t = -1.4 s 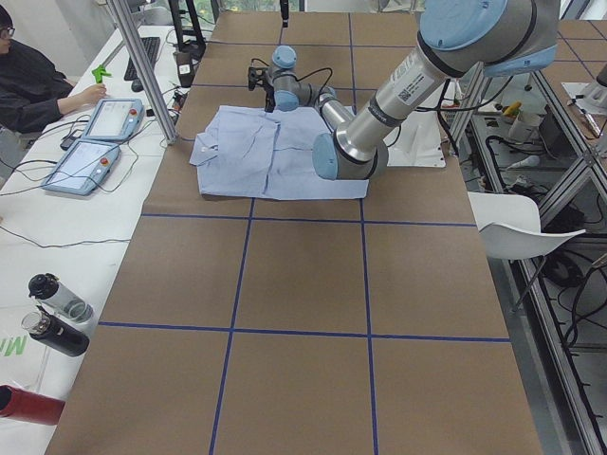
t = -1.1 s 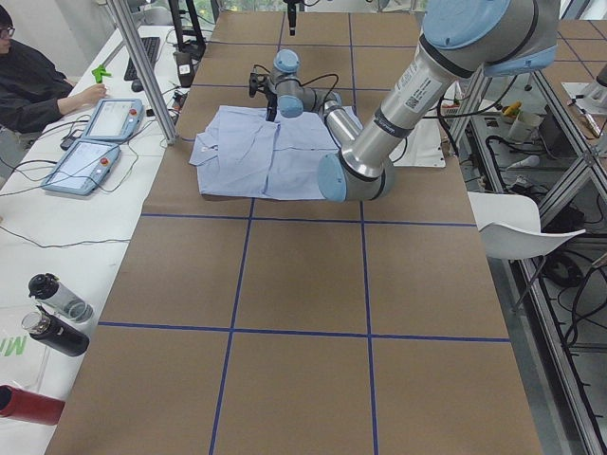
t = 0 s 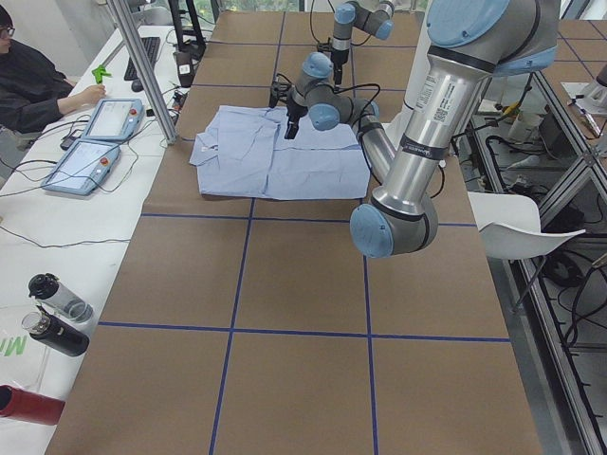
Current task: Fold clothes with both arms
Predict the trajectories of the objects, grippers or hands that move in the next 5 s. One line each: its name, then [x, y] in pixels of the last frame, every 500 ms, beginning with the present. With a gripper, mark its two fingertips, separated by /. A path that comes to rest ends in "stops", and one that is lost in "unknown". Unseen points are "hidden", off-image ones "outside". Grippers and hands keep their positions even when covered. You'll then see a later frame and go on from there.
robot's left gripper: [286, 139]/[289, 118] [286, 138]/[288, 118] [286, 139]/[289, 118] [286, 140]/[289, 119] [286, 139]/[289, 118] [286, 138]/[289, 118] [286, 138]/[289, 117] [286, 137]/[289, 117] [289, 143]/[290, 122] [313, 168]/[311, 148] [342, 192]/[337, 174]
robot's right gripper: [337, 92]/[336, 82] [343, 107]/[342, 97] [346, 113]/[344, 104] [347, 113]/[345, 105] [347, 113]/[346, 105] [348, 112]/[347, 107] [348, 111]/[347, 107] [348, 109]/[348, 109] [348, 108]/[348, 108] [347, 104]/[347, 104] [345, 102]/[345, 102]

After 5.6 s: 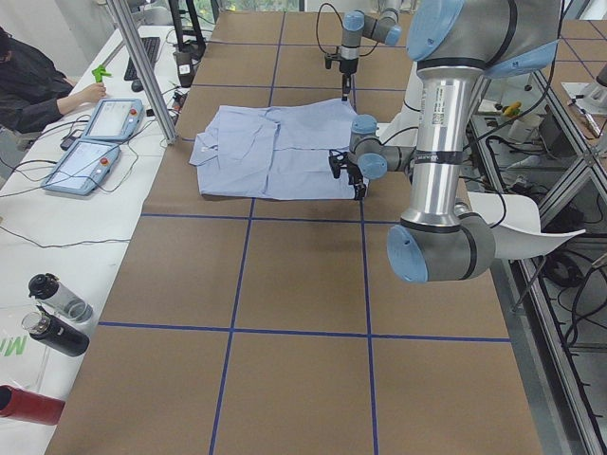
light blue shirt: [281, 153] [281, 153] [281, 153] [281, 153] [281, 153] [281, 153] [281, 151] [282, 149] [290, 143] [288, 144] [285, 145]
robot's left gripper: [357, 200]/[352, 186] [360, 203]/[355, 191] [362, 202]/[359, 191] [365, 201]/[361, 191] [364, 202]/[362, 194] [364, 201]/[362, 196] [363, 196]/[363, 196] [364, 184]/[364, 184] [369, 165]/[369, 165] [376, 150]/[376, 149] [353, 146]/[353, 145]
robot's right gripper: [345, 102]/[345, 102] [345, 101]/[345, 101] [344, 100]/[344, 100] [343, 100]/[343, 100] [343, 100]/[343, 100] [343, 99]/[343, 99] [342, 99]/[342, 98] [344, 95]/[344, 95] [358, 80]/[358, 80] [362, 77]/[362, 77] [347, 82]/[347, 82]

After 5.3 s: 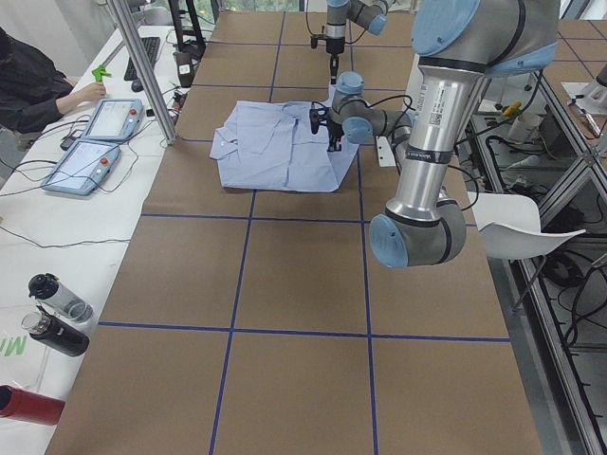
light blue shirt: [284, 146] [275, 146] [268, 145] [263, 144] stops
robot's left gripper: [329, 152]/[329, 152] [288, 156]/[288, 156] [268, 155]/[268, 155] [253, 151]/[253, 151] [242, 159]/[242, 159] [234, 166]/[234, 166] [230, 172]/[230, 172] [230, 176]/[230, 175] [229, 175]/[229, 174] [224, 177]/[224, 167] [220, 179]/[221, 156]
robot's right gripper: [333, 86]/[333, 86] [299, 91]/[299, 91] [269, 89]/[269, 89] [251, 86]/[251, 86] [240, 86]/[240, 86] [238, 92]/[238, 92] [240, 95]/[240, 95] [242, 96]/[242, 96] [241, 96]/[241, 96] [240, 97]/[243, 93] [255, 89]/[259, 83]

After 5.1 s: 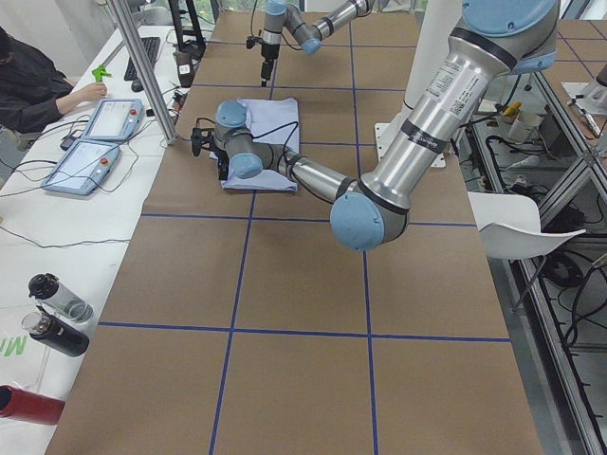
light blue shirt: [259, 143] [259, 143] [259, 143] [259, 143] [275, 137] [295, 129] [314, 121] stops
robot's left gripper: [222, 178]/[222, 156] [223, 177]/[223, 154] [223, 177]/[224, 154] [223, 177]/[224, 154] [223, 178]/[224, 155] [224, 178]/[224, 155] [226, 177]/[226, 154] [255, 166]/[254, 144] [294, 161]/[289, 141] [310, 164]/[305, 148] [313, 172]/[308, 158]
robot's right gripper: [264, 88]/[268, 82] [285, 100]/[288, 94] [290, 106]/[292, 101] [292, 103]/[292, 102] [307, 92]/[307, 92] [346, 81]/[346, 81] [371, 84]/[370, 83] [347, 85]/[344, 83] [324, 76]/[321, 75] stops

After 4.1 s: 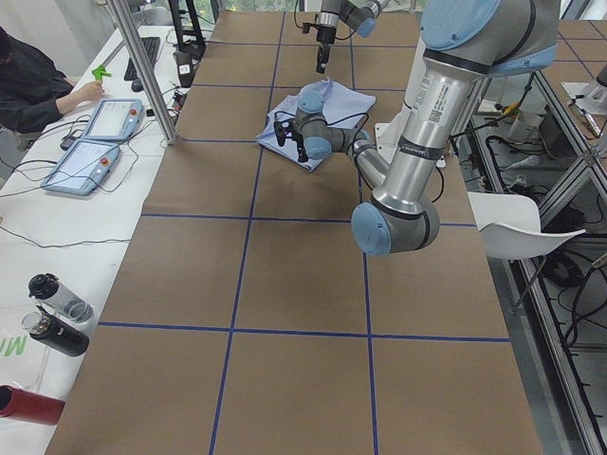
light blue shirt: [315, 121] [315, 121] [315, 121] [314, 122] [309, 126] [303, 130] [293, 133] [284, 135] stops
robot's left gripper: [300, 161]/[295, 142] [312, 167]/[307, 151] [312, 172]/[308, 161] [310, 166]/[310, 166] [288, 160]/[288, 160] [248, 160]/[248, 160] [224, 151]/[224, 150] [216, 152]/[216, 151] [218, 146]/[218, 134] [228, 155]/[229, 134] [236, 166]/[239, 144]
robot's right gripper: [322, 75]/[319, 74] [320, 75]/[317, 73] [320, 75]/[317, 74] [319, 76]/[317, 74] [319, 76]/[317, 74] [318, 75]/[315, 73] [315, 73]/[313, 71] [314, 73]/[312, 71] [312, 76]/[310, 74] [304, 91]/[303, 82] [300, 114]/[297, 100]

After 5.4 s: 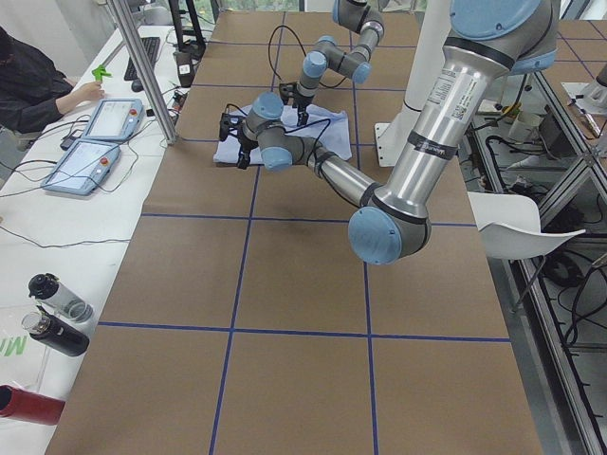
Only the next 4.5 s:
robot's left gripper: [238, 166]/[241, 144] [239, 165]/[242, 142] [239, 162]/[242, 139] [240, 159]/[243, 137] [240, 157]/[243, 134] [241, 154]/[243, 131] [278, 147]/[275, 125] [323, 147]/[316, 128] [341, 159]/[334, 142] [347, 163]/[340, 148]
robot's right gripper: [299, 127]/[295, 110] [301, 127]/[295, 110] [301, 128]/[295, 111] [296, 119]/[290, 102] [293, 101]/[287, 85] [292, 91]/[286, 76] [301, 84]/[297, 72] [308, 81]/[306, 72] stops

